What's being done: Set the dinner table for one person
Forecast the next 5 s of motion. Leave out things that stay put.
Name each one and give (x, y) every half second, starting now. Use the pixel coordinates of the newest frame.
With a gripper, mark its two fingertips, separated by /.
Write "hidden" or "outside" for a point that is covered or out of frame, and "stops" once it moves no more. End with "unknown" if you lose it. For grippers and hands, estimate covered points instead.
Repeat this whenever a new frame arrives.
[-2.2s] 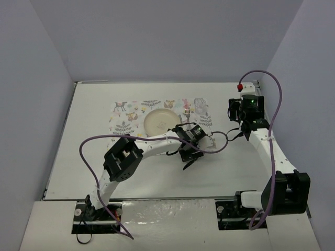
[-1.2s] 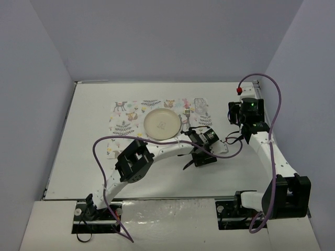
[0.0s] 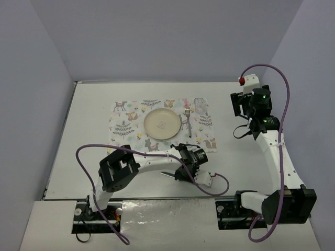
silver table knife: (179, 177) (177, 174) (177, 174) (177, 174) (177, 174) (180, 171) (185, 169) stops
robot's left gripper: (180, 177)/(180, 179) (180, 151)/(180, 162) (176, 155)/(180, 165) (174, 172)/(178, 177) (172, 177)/(176, 181) (177, 171)/(180, 174) (180, 163)/(183, 167) (180, 165)/(186, 175) (180, 163)/(188, 173) (181, 156)/(190, 166) (179, 163)/(190, 169)
robot's right gripper: (240, 105)/(260, 100) (237, 105)/(258, 100) (233, 108)/(253, 104) (231, 111)/(250, 106) (229, 118)/(246, 112) (229, 123)/(246, 116) (228, 126)/(245, 119) stops

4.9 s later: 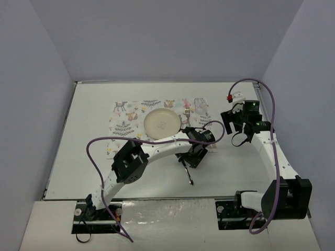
silver table knife: (186, 169) (188, 169) (189, 171) (186, 158) hidden hidden hidden (132, 121) (135, 123) stops
robot's left gripper: (179, 158)/(190, 166) (182, 169)/(190, 173) (187, 173)/(188, 174) (185, 162)/(186, 163) (175, 130)/(176, 131) (152, 98)/(154, 99) (126, 114)/(128, 114) (132, 124)/(134, 123) (136, 126)/(138, 126) stops
robot's right gripper: (228, 126)/(246, 119) (230, 127)/(247, 120) (232, 124)/(250, 117) (242, 114)/(262, 109) (242, 110)/(263, 107) (240, 109)/(261, 106) (237, 110)/(257, 107) (236, 112)/(256, 109) stops

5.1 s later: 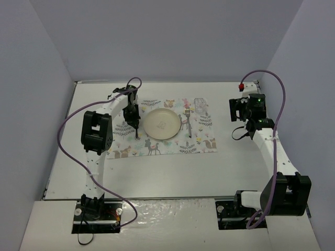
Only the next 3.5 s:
robot's left gripper: (137, 128)/(138, 128) (133, 127)/(146, 126) (114, 101)/(129, 101) (96, 97)/(114, 98) (58, 123)/(78, 117) (63, 120)/(83, 116) (70, 125)/(88, 121) (71, 126)/(89, 123)
robot's right gripper: (236, 113)/(255, 109) (236, 112)/(255, 109) (237, 109)/(258, 106) (234, 102)/(256, 100) (241, 99)/(264, 99) (242, 105)/(265, 106) (237, 115)/(258, 115) (236, 116)/(257, 116)

